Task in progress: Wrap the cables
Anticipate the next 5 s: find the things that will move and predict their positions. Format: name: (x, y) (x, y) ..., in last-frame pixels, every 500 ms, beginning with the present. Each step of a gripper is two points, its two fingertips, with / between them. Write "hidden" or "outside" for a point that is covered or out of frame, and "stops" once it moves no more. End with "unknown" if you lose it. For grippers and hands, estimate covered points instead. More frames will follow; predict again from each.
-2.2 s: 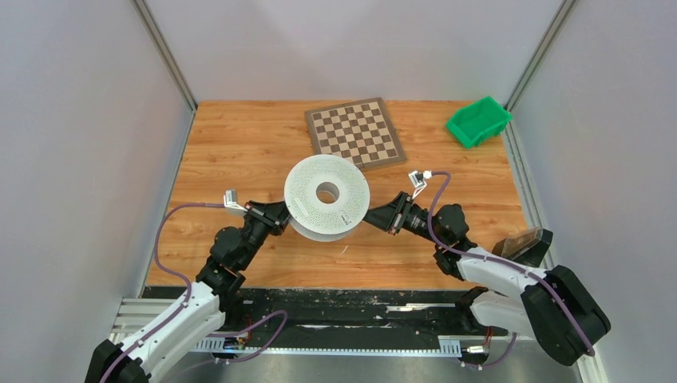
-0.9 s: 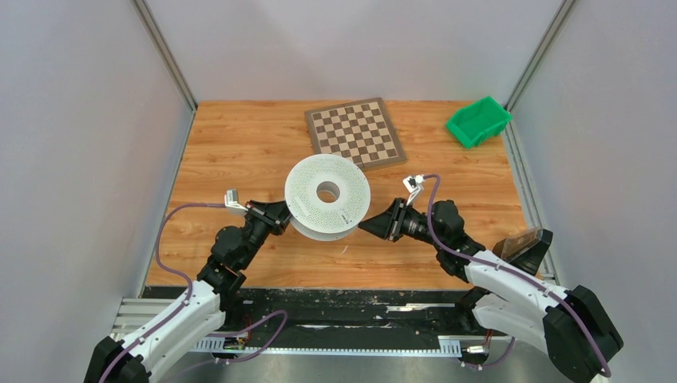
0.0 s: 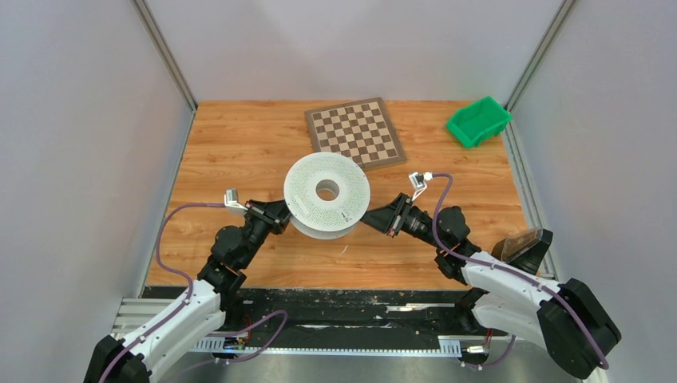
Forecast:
robot's right gripper: (356, 214)/(356, 214) (356, 204)/(356, 204) (358, 209)/(358, 209) (361, 207)/(360, 207) (357, 202)/(357, 203) (342, 205)/(342, 206) (350, 202)/(350, 202) (348, 205)/(348, 205) (350, 204)/(352, 204) (357, 205)/(361, 205) (384, 198)/(392, 199)

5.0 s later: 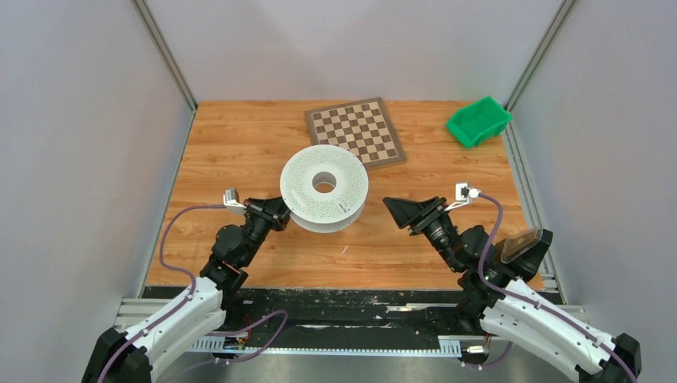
white cable spool: (324, 188) (327, 197) (329, 200) (331, 203) (332, 206) (336, 207) (362, 198) (356, 216) (352, 223) stops
robot's left gripper: (298, 192)/(298, 192) (301, 199)/(301, 199) (300, 200)/(300, 200) (303, 202)/(303, 202) (305, 204)/(305, 204) (304, 208)/(304, 208) (302, 210)/(301, 208) (288, 213)/(289, 210) (281, 208)/(290, 207) (271, 204)/(296, 209) (259, 199)/(286, 208)
robot's right gripper: (383, 199)/(391, 200) (362, 200)/(369, 199) (364, 197)/(370, 199) (363, 200)/(367, 201) (367, 200)/(367, 202) (370, 201)/(370, 201) (394, 187)/(394, 188) (385, 203)/(385, 203) (378, 204)/(379, 214) (391, 169)/(403, 180) (410, 189)/(435, 193)

